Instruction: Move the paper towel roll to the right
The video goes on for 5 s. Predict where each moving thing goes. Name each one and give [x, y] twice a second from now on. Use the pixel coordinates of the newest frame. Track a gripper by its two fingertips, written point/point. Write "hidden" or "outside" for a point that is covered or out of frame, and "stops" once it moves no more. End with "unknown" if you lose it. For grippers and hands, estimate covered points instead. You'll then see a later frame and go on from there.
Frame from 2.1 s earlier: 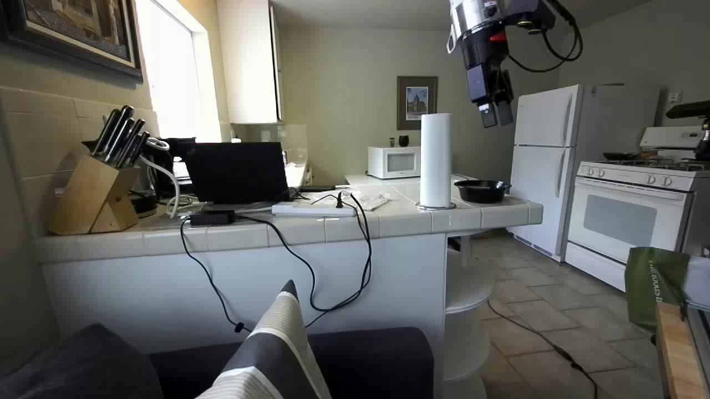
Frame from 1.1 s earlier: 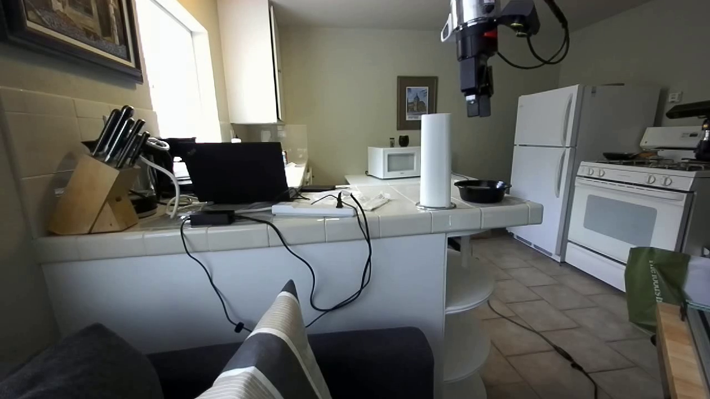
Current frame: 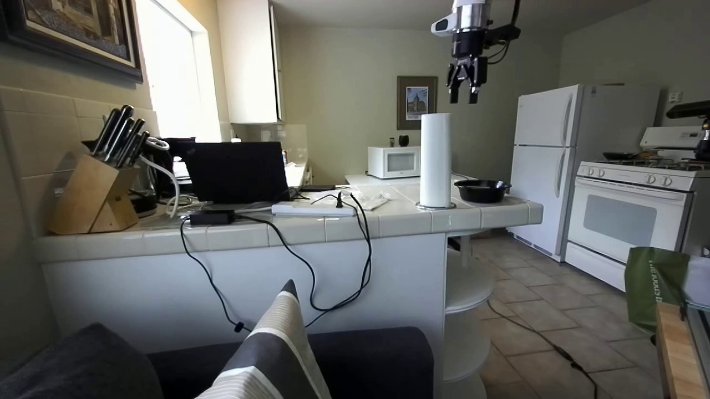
gripper: [455, 104]/[473, 104] [450, 105]/[470, 105] [450, 105]/[469, 104] [449, 105]/[468, 105] [445, 105]/[461, 106] [440, 107]/[450, 108] [437, 110]/[444, 111] [437, 110]/[440, 110] [436, 111]/[439, 112] stops

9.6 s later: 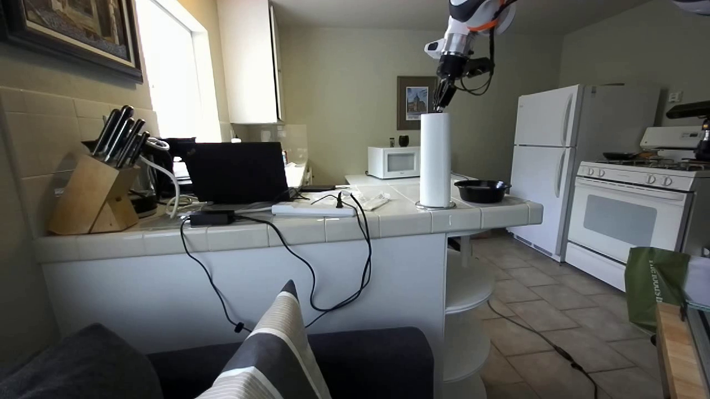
white paper towel roll on holder: [435, 160] [444, 148] [454, 136] [464, 128] [472, 134] [469, 138] [466, 144] [464, 149] [462, 152] stops
gripper: [436, 121]/[436, 121] [441, 106]/[442, 106] [454, 90]/[455, 90] [467, 91]/[468, 91] [477, 99]/[477, 100] [472, 107]/[472, 107] [469, 117]/[469, 117] [467, 121]/[467, 121] [467, 120]/[467, 120] [467, 117]/[467, 118] [466, 114]/[466, 114]

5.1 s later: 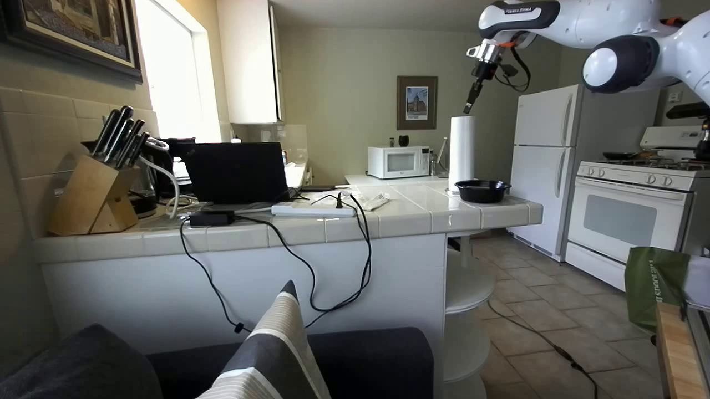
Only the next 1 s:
gripper: [466, 114]/[466, 114] [494, 84]/[494, 85] [522, 49]/[515, 47]

